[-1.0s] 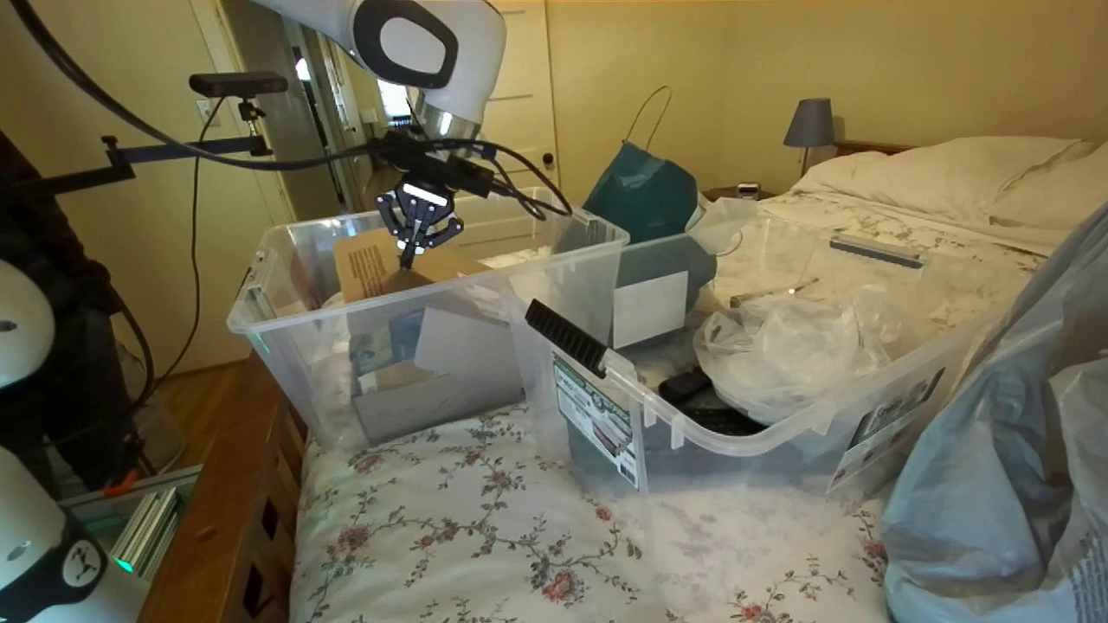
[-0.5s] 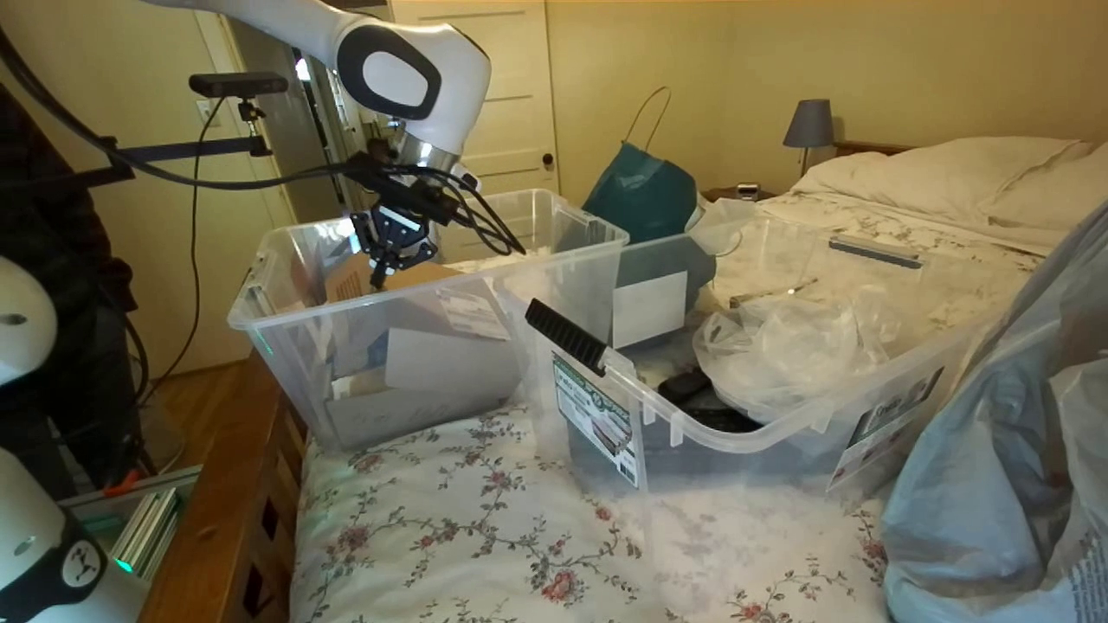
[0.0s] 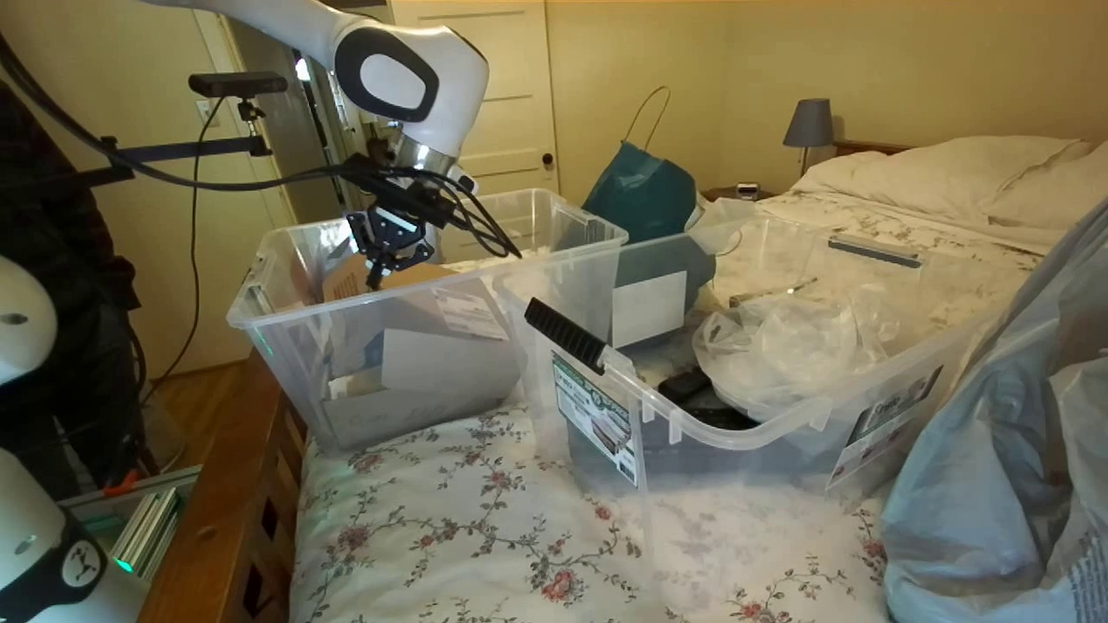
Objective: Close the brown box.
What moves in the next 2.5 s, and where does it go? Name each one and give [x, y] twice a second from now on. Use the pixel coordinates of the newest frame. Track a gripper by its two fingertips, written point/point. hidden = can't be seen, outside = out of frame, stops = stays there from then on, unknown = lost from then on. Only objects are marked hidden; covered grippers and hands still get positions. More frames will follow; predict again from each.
gripper: [372, 286]/[371, 286] [330, 319]/[329, 319] [331, 317]/[321, 310] [376, 280]/[338, 267] [406, 252]/[354, 242] [442, 210]/[394, 207]

